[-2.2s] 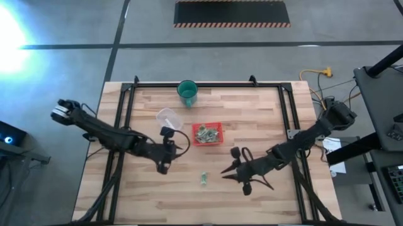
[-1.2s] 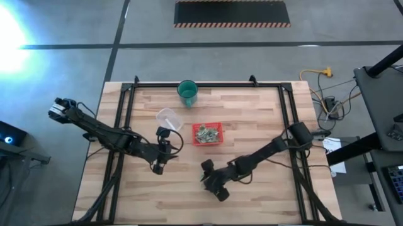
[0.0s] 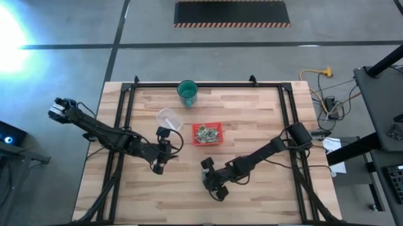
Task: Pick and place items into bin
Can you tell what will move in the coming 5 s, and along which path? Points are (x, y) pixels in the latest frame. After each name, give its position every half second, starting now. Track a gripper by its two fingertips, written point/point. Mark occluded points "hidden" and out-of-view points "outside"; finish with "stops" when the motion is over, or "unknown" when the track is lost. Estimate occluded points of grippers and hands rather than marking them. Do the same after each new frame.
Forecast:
small green wrapped candy: (205, 177) hidden (207, 183) (207, 182) (207, 181) (207, 181) (209, 181) (209, 174) (207, 150) (216, 140) (220, 134)
robot's left gripper: (179, 149)/(178, 154) (179, 149)/(178, 154) (179, 149)/(178, 154) (179, 149)/(178, 154) (179, 149)/(178, 154) (179, 149)/(178, 154) (179, 149)/(178, 154) (179, 149)/(178, 154) (180, 150)/(179, 155) (179, 135)/(179, 140) (168, 123)/(169, 128)
robot's right gripper: (203, 180)/(203, 180) (204, 179)/(204, 179) (209, 182)/(208, 181) (210, 184)/(207, 178) (210, 182)/(207, 175) (210, 180)/(209, 176) (209, 178)/(209, 178) (209, 174)/(209, 174) (208, 144)/(208, 144) (217, 133)/(217, 133) (224, 132)/(224, 132)

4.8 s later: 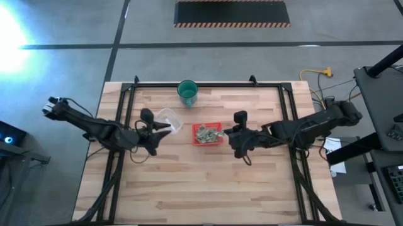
small green wrapped candy: (221, 134) (218, 134) (213, 127) (210, 131) stops
robot's left gripper: (171, 125)/(171, 129) (170, 123)/(170, 127) (171, 124)/(172, 129) (171, 124)/(172, 129) (164, 118)/(165, 123) (154, 117)/(156, 122) (156, 128)/(156, 133) (157, 132)/(156, 137) (157, 131)/(157, 136) (155, 131)/(155, 136) (155, 138)/(154, 143)
robot's right gripper: (224, 130)/(224, 130) (218, 135)/(218, 135) (212, 126)/(212, 126) (209, 130)/(209, 128) (214, 122)/(213, 116) (226, 124)/(226, 118) (236, 131)/(236, 126) (243, 131)/(242, 126) (246, 132)/(246, 128) (255, 131)/(255, 127) (258, 132)/(258, 128)

